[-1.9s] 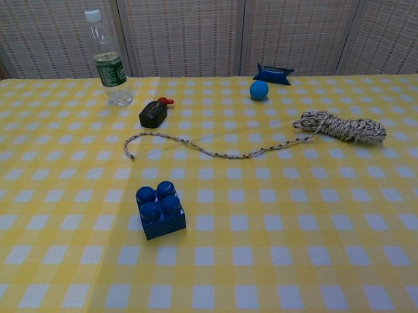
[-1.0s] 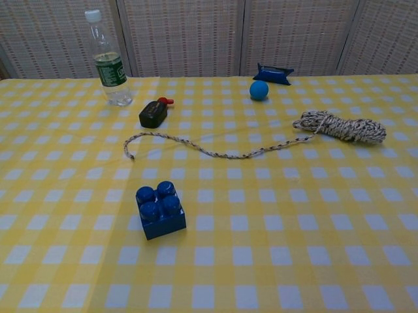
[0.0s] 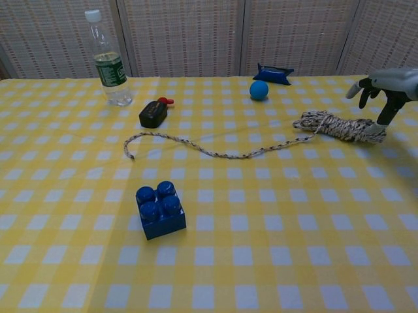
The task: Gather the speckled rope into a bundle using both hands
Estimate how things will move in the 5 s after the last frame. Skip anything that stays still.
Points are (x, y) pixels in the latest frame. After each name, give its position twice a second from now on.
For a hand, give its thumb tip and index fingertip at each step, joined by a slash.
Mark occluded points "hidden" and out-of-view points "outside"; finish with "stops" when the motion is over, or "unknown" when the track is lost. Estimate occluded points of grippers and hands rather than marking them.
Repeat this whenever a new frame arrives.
speckled rope: (306, 130) (306, 130) (304, 132) (303, 135) (300, 137) (296, 119) (294, 105) (293, 102) (292, 104) (295, 107) (295, 110)
left robot hand: outside outside outside outside outside outside (34, 126)/(55, 98) (92, 133)/(102, 118) (120, 136)/(125, 122) (132, 142)/(135, 126) (125, 149)/(129, 132)
right robot hand: (365, 131)/(347, 97) (354, 141)/(341, 117) (340, 138)/(333, 120) (331, 138)/(327, 123) (327, 140)/(322, 124) (321, 117)/(313, 97) (317, 100)/(308, 77) (315, 97)/(305, 74) (315, 98)/(305, 75) (317, 102)/(307, 79) (319, 105)/(308, 83)

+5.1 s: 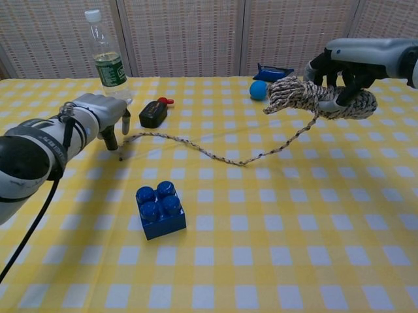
speckled rope: (295, 110) (296, 103) (298, 102) (299, 104) (302, 106) (302, 105) (302, 102) (280, 83) (231, 71) (190, 73) (168, 87)
left robot hand: (121, 151)/(125, 134) (121, 143)/(123, 128) (122, 145)/(124, 133) (124, 147)/(125, 138) (127, 148)/(127, 141) (127, 143)/(126, 136) (126, 132)/(123, 128) (98, 82)/(95, 77) (97, 36)/(94, 30) (145, 0)/(144, 0) (161, 2)/(162, 1)
right robot hand: (319, 106)/(308, 83) (320, 96)/(313, 73) (324, 94)/(317, 71) (325, 97)/(318, 74) (327, 99)/(321, 77) (328, 99)/(323, 76) (329, 96)/(324, 73) (307, 79)/(301, 55) (252, 69)/(249, 42) (198, 72)/(197, 43) (172, 92)/(167, 62)

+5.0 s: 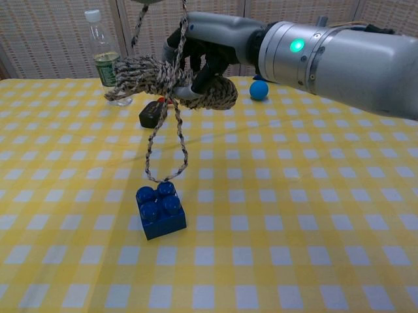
speckled rope: (168, 88) (168, 66) (196, 22) (210, 5) (219, 5) (212, 13) (194, 30) (175, 49) (165, 51) (189, 12) (212, 3)
left robot hand: (163, 0)/(165, 0) (131, 29)/(128, 23) (103, 70)/(100, 64) (79, 90)/(76, 85) (70, 79)/(67, 73) (77, 52)/(73, 46) outside outside (152, 14)/(154, 8) (118, 58)/(115, 52) (99, 68)/(97, 62)
right robot hand: (172, 93)/(167, 63) (178, 71)/(167, 35) (198, 18)/(193, 0) (206, 0)/(202, 0) outside (213, 10)/(212, 3) (193, 35)/(193, 10) (175, 60)/(174, 24) (168, 66)/(160, 23) (187, 5)/(182, 0) outside

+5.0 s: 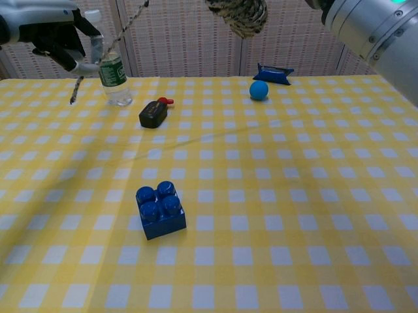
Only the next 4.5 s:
speckled rope: (212, 3) (212, 8) (196, 21) (169, 45) (158, 63) (157, 71) (162, 76) (184, 62) (229, 41) (265, 31)
left robot hand: (99, 68)/(97, 62) (106, 40)/(103, 34) (129, 20)/(126, 14) (152, 18)/(154, 11) (153, 19)/(155, 14) (148, 27)/(153, 23) (142, 38)/(155, 31) (107, 58)/(134, 26) (36, 82)/(58, 46) outside
right robot hand: outside (208, 0)/(209, 0) (192, 21)/(193, 5) (170, 54)/(169, 25) (161, 74)/(159, 42) (160, 82)/(156, 48) (165, 86)/(160, 51) (185, 72)/(182, 36) (229, 53)/(225, 13) (261, 38)/(257, 0)

